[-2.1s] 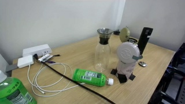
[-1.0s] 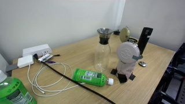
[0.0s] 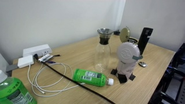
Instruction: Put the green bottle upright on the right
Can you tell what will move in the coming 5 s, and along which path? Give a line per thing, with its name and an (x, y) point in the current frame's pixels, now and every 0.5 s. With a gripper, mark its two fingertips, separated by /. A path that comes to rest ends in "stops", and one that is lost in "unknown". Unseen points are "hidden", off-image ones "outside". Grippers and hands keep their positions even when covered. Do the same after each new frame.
gripper: outside outside (121, 0)/outside (110, 18)/(130, 25) (97, 44)/(109, 59) (100, 56)/(109, 72) (100, 56)/(109, 73) (106, 68)/(114, 87) (108, 76)/(116, 96) (107, 74)/(114, 94) (105, 71)/(111, 88)

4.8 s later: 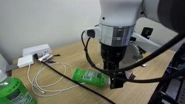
pink canister lid: (128, 53) (128, 52) (132, 50) (132, 50) hidden hidden hidden hidden hidden hidden hidden
gripper: (106, 70)/(113, 87) (104, 73)/(109, 90) (102, 74)/(106, 91) (100, 72)/(104, 88) (99, 72)/(104, 88) (101, 73)/(104, 89) (104, 75)/(107, 92) (107, 76)/(109, 93) (105, 82)/(106, 100) (105, 81)/(104, 99) (108, 79)/(104, 95)

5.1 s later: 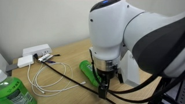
small green tea bottle: (91, 74) (90, 73) (89, 71) (87, 69) (81, 53) (76, 37) (74, 20) (80, 4) (90, 1) hidden hidden
gripper: (108, 79)/(105, 96) (108, 82)/(105, 95) (107, 85)/(105, 93) (103, 82)/(101, 89) (96, 77)/(94, 86) (90, 56)/(88, 63) (89, 32)/(86, 38) (93, 16)/(90, 20) outside/(111, 5) outside/(126, 2) outside

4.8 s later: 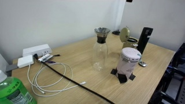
small green tea bottle: hidden hidden hidden hidden hidden hidden (175, 17) (171, 28) (171, 35) (171, 36) (178, 36)
gripper: outside/(130, 1) outside outside outside outside outside outside outside outside outside outside

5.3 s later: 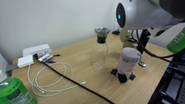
small green tea bottle: (182, 36) (184, 40) (184, 45) (184, 46) (182, 48) (181, 50) (179, 52) (176, 55) (173, 58) (171, 58) (170, 57)

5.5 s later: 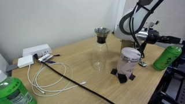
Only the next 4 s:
small green tea bottle: (168, 57) (166, 56) stops
gripper: (182, 43)/outside (179, 44)/(184, 44) (176, 44)/(184, 44) (172, 43)/(183, 44) (176, 38)/outside outside outside outside outside

